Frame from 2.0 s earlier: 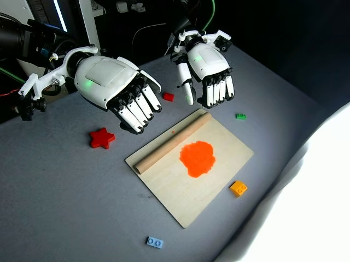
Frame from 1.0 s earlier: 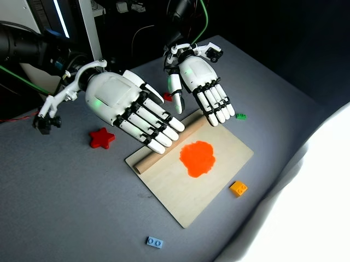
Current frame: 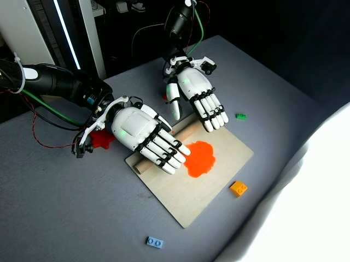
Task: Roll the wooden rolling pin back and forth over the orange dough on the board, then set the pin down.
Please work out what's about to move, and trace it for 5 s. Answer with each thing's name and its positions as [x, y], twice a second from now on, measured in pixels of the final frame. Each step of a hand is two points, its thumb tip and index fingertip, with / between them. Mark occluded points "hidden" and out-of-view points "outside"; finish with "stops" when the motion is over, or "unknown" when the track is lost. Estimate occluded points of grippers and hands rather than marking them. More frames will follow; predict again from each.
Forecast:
wooden rolling pin: [174, 142] [174, 142] [174, 142] [175, 144] [176, 145] [177, 146] [180, 148] [183, 151] [186, 153] [189, 156] [191, 158]
left robot hand: [170, 130]/[189, 153] [171, 134]/[187, 159] [172, 135]/[188, 160] [174, 136]/[190, 162] [175, 138]/[191, 163] [176, 139]/[193, 164] [179, 141]/[196, 166] [182, 143]/[200, 169] [185, 145]/[203, 172] [187, 148]/[206, 174] [190, 150]/[208, 177]
right robot hand: [178, 118]/[210, 130] [176, 123]/[207, 135] [180, 127]/[211, 139] [180, 129]/[211, 141] [181, 131]/[211, 143] [181, 133]/[212, 145] [183, 135]/[214, 148] [185, 138]/[217, 150] [187, 140]/[220, 152] [190, 142]/[223, 154] [193, 144]/[226, 157]

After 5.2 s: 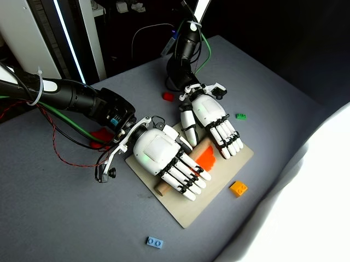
wooden rolling pin: [192, 159] [195, 161] [197, 163] [199, 165] [201, 167] [203, 169] [205, 171] [207, 173] stops
left robot hand: [191, 151]/[209, 178] [193, 154]/[211, 181] [195, 156]/[213, 185] [197, 158]/[215, 188] [198, 160]/[217, 191] [201, 162]/[220, 193] [203, 164]/[222, 195] [204, 168]/[223, 200] [205, 171]/[223, 203] [205, 171]/[222, 203] [205, 170]/[220, 202]
right robot hand: [194, 145]/[227, 158] [196, 147]/[230, 160] [199, 149]/[232, 162] [201, 152]/[235, 165] [202, 154]/[237, 167] [203, 156]/[238, 169] [205, 159]/[240, 172] [207, 162]/[242, 176] [208, 164]/[244, 178] stops

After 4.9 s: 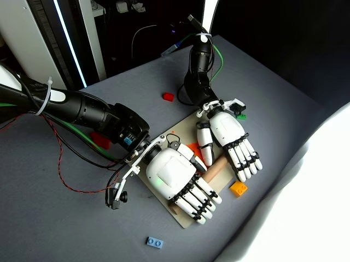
wooden rolling pin: [208, 176] [208, 175] [207, 174] [207, 173] [206, 172] [205, 170] [203, 169] [200, 167] [198, 166] [197, 164] [196, 162]
left robot hand: [206, 171]/[220, 202] [205, 169]/[219, 200] [204, 167]/[218, 198] [203, 165]/[217, 196] [201, 164]/[216, 195] [199, 162]/[213, 193] [195, 160]/[209, 191] [191, 160]/[205, 190] [188, 158]/[202, 188] [186, 156]/[200, 185] [185, 155]/[199, 183]
right robot hand: [209, 164]/[243, 181] [209, 164]/[242, 180] [209, 163]/[241, 179] [208, 159]/[239, 176] [206, 156]/[237, 173] [205, 154]/[234, 171] [202, 151]/[232, 168] [201, 149]/[230, 166] [202, 147]/[231, 164] [201, 145]/[230, 162] [200, 142]/[228, 160]

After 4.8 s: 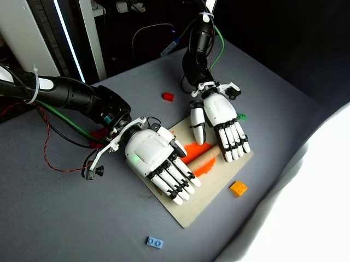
wooden rolling pin: [196, 163] [195, 161] [194, 159] [192, 157] [190, 155] [188, 153] [185, 151] [183, 149] [181, 147] [180, 145] [179, 145]
left robot hand: [185, 156]/[199, 185] [184, 154]/[198, 182] [183, 152]/[197, 180] [183, 150]/[197, 178] [182, 148]/[197, 175] [180, 146]/[195, 172] [178, 143]/[193, 169] [176, 141]/[191, 166] [174, 139]/[190, 163] [173, 137]/[189, 161] [173, 136]/[188, 161]
right robot hand: [201, 144]/[229, 161] [199, 141]/[227, 158] [198, 138]/[226, 155] [195, 134]/[224, 151] [192, 130]/[220, 146] [190, 129]/[218, 145] [188, 127]/[215, 143] [186, 125]/[213, 141] [183, 122]/[210, 139] stops

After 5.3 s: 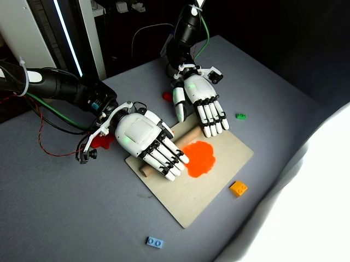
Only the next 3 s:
left robot hand: [173, 136]/[188, 162] [175, 136]/[190, 161] [178, 135]/[194, 160] [184, 134]/[199, 157] [192, 133]/[205, 154] [196, 135]/[204, 155] [194, 139]/[196, 159]
right robot hand: [182, 121]/[208, 136] [182, 123]/[209, 139] [191, 123]/[220, 141] [197, 119]/[223, 137] [202, 113]/[223, 131] [200, 108]/[217, 123] [190, 105]/[207, 115]

